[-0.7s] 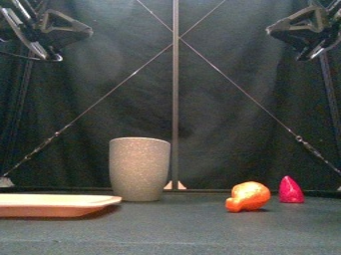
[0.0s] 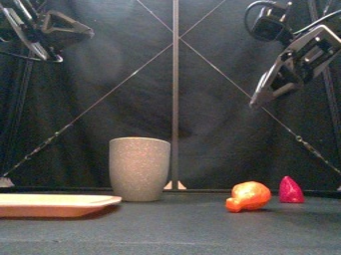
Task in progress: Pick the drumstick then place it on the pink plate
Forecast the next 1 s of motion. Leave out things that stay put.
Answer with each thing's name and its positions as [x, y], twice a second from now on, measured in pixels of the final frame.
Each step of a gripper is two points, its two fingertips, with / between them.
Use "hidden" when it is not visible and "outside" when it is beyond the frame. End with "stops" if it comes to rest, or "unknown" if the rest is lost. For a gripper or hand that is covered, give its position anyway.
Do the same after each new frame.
right gripper: [252, 106]/[253, 106] [234, 132]/[230, 129] [253, 168]/[230, 166]

